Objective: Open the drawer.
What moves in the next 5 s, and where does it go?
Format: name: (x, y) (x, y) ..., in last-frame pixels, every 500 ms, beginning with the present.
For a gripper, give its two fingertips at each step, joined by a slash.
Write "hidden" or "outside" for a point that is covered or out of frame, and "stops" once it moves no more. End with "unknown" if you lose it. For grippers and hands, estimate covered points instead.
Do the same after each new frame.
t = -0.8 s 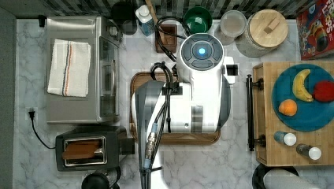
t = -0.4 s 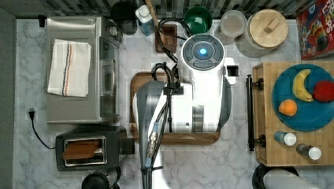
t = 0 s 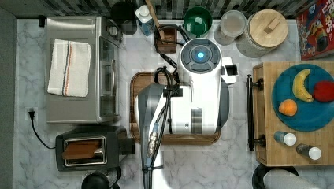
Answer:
gripper: (207, 97)/(185, 82) (218, 96)/(193, 91) (237, 104)/(212, 106) (254, 107)/(229, 109) (259, 96)/(234, 100) (261, 98)/(238, 103) (262, 101)/(239, 106) (258, 106)/(236, 109) (255, 111)/(233, 113) (255, 110)/(234, 105) (254, 107)/(233, 101)

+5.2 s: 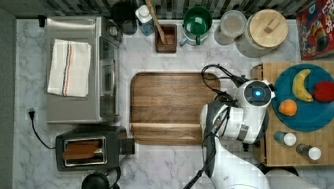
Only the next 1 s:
wooden drawer with black handle: (291, 113) (267, 113) (242, 114)
gripper: (249, 106)/(228, 99) (222, 97)/(202, 92) (198, 95)/(177, 91)

